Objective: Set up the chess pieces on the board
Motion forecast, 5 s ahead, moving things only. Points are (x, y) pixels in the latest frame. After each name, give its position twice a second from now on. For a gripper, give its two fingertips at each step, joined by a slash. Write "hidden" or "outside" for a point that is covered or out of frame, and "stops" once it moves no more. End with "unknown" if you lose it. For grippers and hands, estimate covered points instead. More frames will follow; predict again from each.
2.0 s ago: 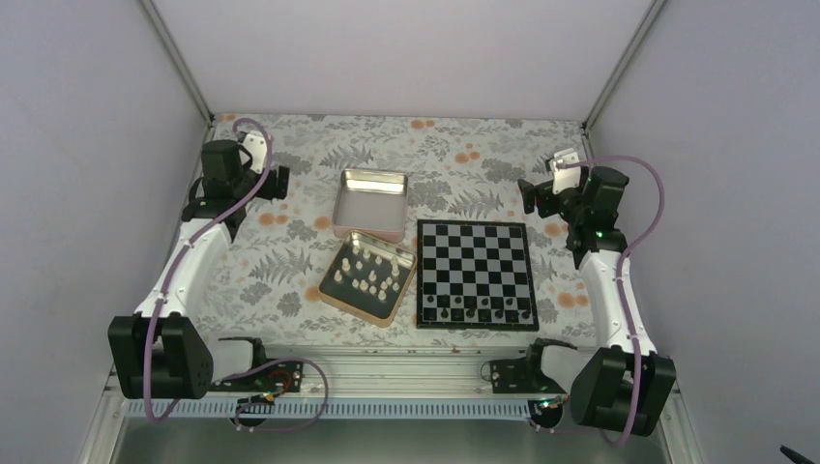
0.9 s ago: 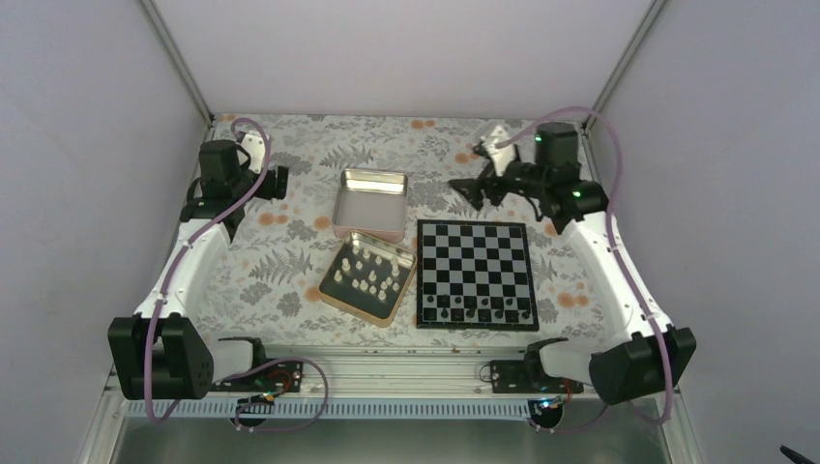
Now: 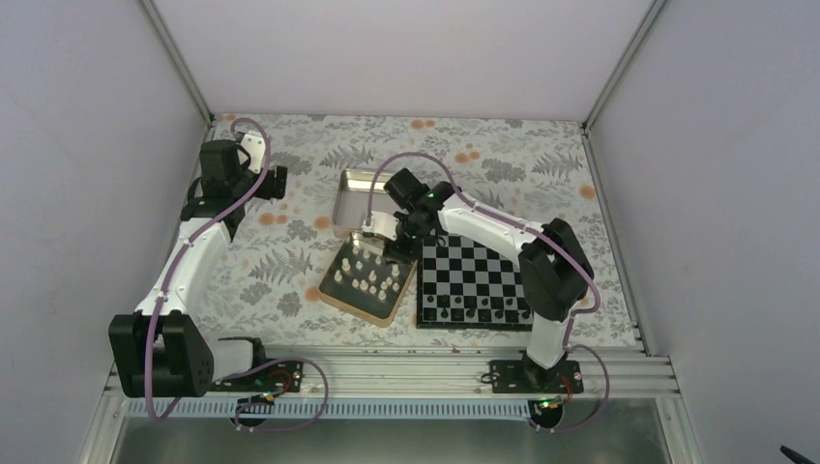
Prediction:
robot's right gripper: (384, 264)/(387, 246) (399, 282)/(402, 263) (397, 282)/(400, 264) (392, 276)/(394, 261) (392, 273)/(393, 267) (389, 263)/(390, 261) (423, 205)/(424, 202) (462, 205)/(464, 203) (472, 222)/(473, 220) (481, 227)/(483, 225) (480, 226)/(482, 224)

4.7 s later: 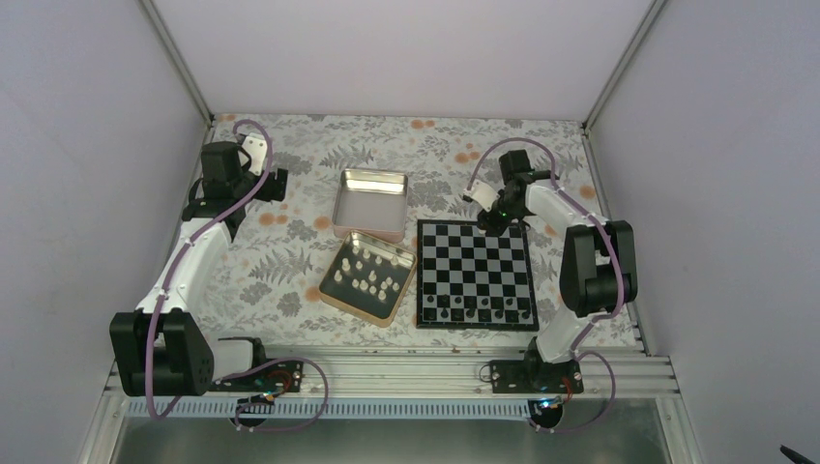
robot's right gripper: (481, 226)/(483, 224) (479, 227)/(481, 225) (481, 227)/(483, 224) (478, 227)/(480, 225) (476, 230)/(481, 223) (468, 203)/(476, 192) (388, 260)/(389, 248) (370, 273)/(370, 262) (370, 274)/(370, 265) (372, 277)/(373, 270) (373, 274)/(373, 272)

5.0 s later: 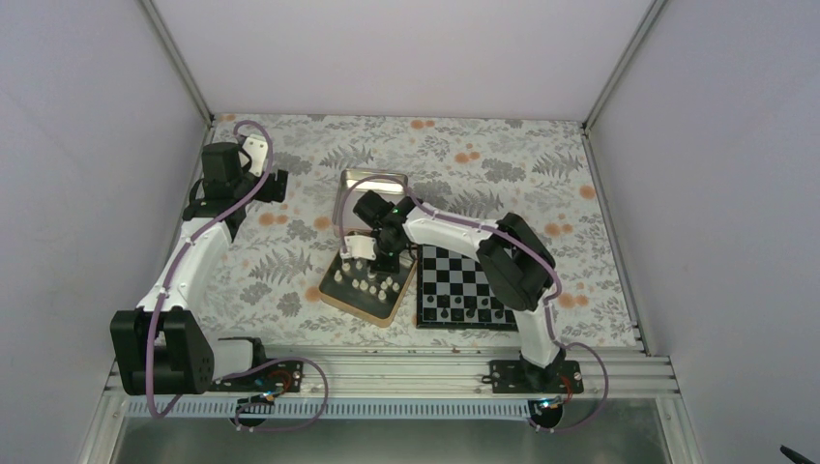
white chess knight: (372, 274) hidden hidden hidden hidden hidden (442, 228) hidden hidden hidden hidden
robot's right gripper: (373, 273)/(373, 271) (395, 225)/(395, 224) (436, 216)/(437, 214) (445, 227)/(445, 226) (445, 228)/(446, 226) (442, 228)/(447, 218) (389, 233)/(391, 220) (367, 267)/(367, 256) (362, 262)/(363, 251) stops

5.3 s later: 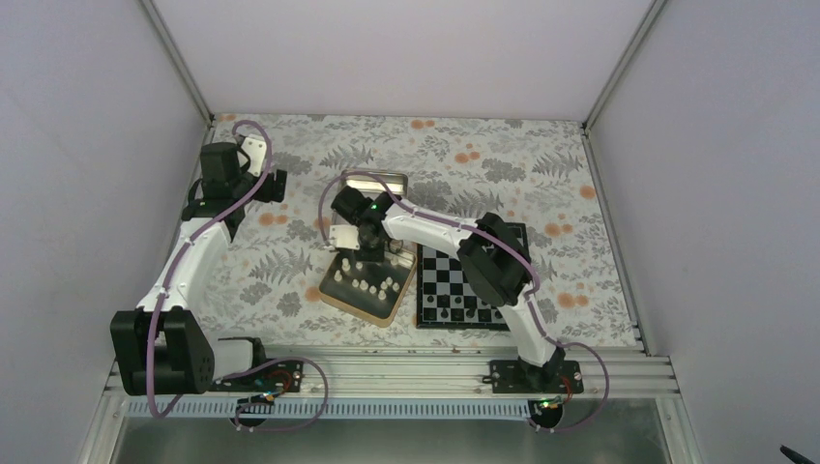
robot's right gripper: (366, 253)/(366, 251) (378, 207)/(379, 204) (423, 207)/(424, 204) (427, 219)/(428, 217) (429, 224)/(430, 222) (430, 226)/(431, 224) (428, 232)/(433, 219) (391, 217)/(396, 202) (353, 260)/(354, 247) (347, 267)/(347, 253) (345, 266)/(345, 256)

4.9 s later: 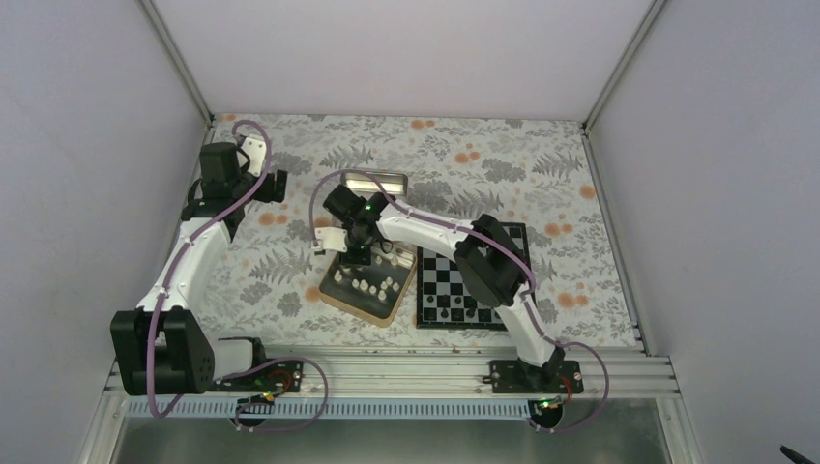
white chess king: (346, 265) (346, 264) hidden (466, 220) (466, 223) (466, 226) (466, 227) (466, 227) hidden hidden hidden
robot's right gripper: (345, 267)/(345, 254) (345, 261)/(345, 258) (404, 196)/(405, 192) (469, 212)/(470, 209) (468, 223)/(470, 220) (467, 224)/(469, 222) (467, 224)/(469, 221) (465, 229)/(472, 219) (415, 211)/(421, 196) (373, 261)/(374, 247) (371, 270)/(372, 257)

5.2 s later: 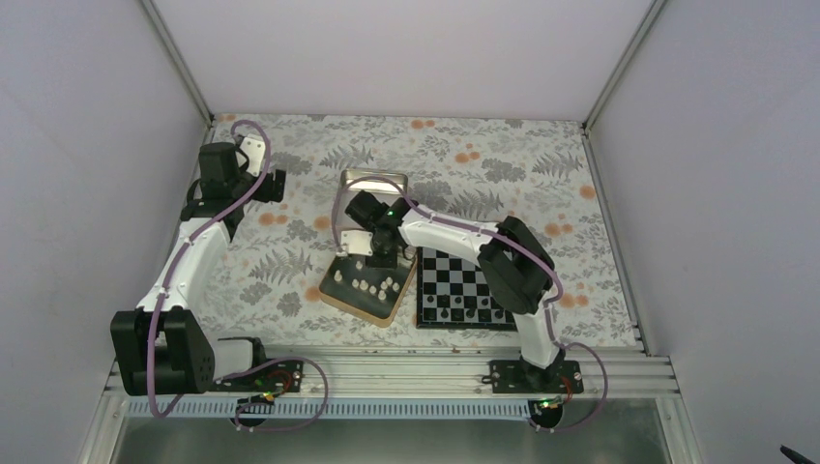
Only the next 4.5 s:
robot's right gripper: (375, 265)/(376, 251) (391, 260)/(392, 246) (393, 260)/(394, 247) (394, 264)/(395, 252) (395, 259)/(395, 256) (407, 216)/(408, 214) (458, 197)/(459, 196) (457, 218)/(458, 216) (456, 222)/(457, 220) (456, 226)/(457, 224)

